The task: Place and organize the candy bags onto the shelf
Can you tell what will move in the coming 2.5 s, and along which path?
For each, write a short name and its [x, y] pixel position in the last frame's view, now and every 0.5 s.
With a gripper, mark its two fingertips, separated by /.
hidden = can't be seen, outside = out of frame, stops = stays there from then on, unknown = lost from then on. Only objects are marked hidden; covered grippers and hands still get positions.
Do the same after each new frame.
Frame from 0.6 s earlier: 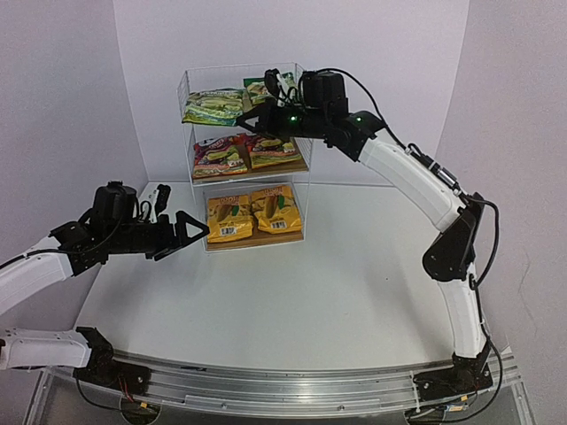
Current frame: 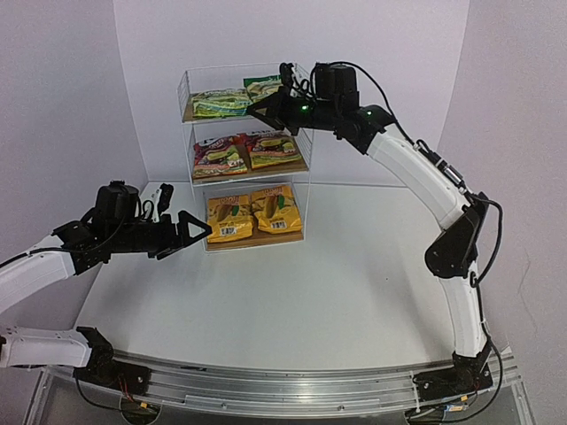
robot's left gripper: [188, 242]/[210, 230] [185, 240]/[207, 230] [183, 240]/[206, 229] [180, 238]/[202, 227] [175, 239]/[198, 227] [144, 240]/[168, 220]
robot's right gripper: [249, 111]/[249, 111] [243, 109]/[244, 110] [240, 106]/[243, 108] [236, 103]/[247, 109] [248, 120]/[277, 133] [397, 220]/[425, 237]

